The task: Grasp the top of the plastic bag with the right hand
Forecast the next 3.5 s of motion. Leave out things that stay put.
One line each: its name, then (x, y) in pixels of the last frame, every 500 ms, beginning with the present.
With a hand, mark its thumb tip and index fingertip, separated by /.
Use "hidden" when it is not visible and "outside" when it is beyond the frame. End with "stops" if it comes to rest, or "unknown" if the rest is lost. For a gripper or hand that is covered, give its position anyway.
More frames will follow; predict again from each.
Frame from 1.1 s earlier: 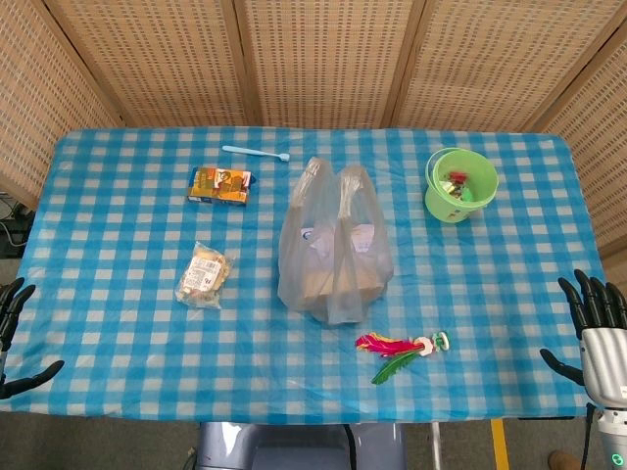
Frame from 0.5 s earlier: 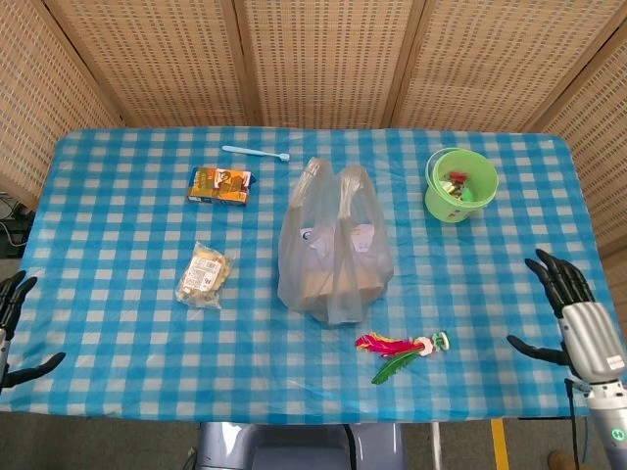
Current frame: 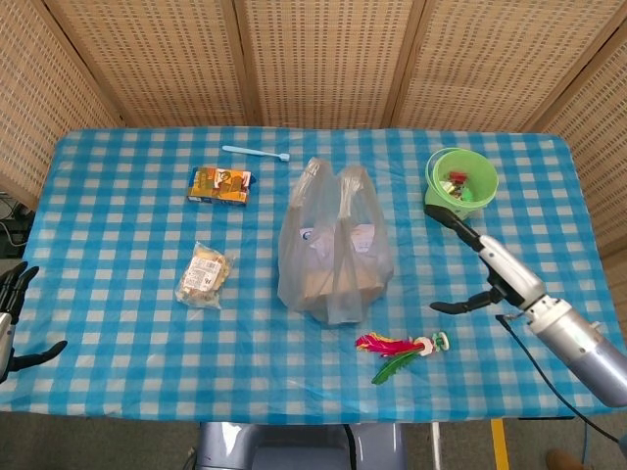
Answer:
translucent gray plastic bag: (335, 247) (335, 247) (332, 247) (327, 246) (324, 246) (317, 247) (312, 252) (309, 255)
left robot hand: (66, 343)/(38, 268) (63, 337)/(33, 263) (59, 333)/(28, 259) (57, 330)/(25, 256) stops
right robot hand: (431, 305)/(425, 210) (369, 287)/(353, 198) (321, 270)/(304, 190) (284, 238)/(275, 168) (272, 225)/(266, 159) (271, 218)/(273, 170) (277, 212)/(292, 194) (288, 202)/(300, 200)

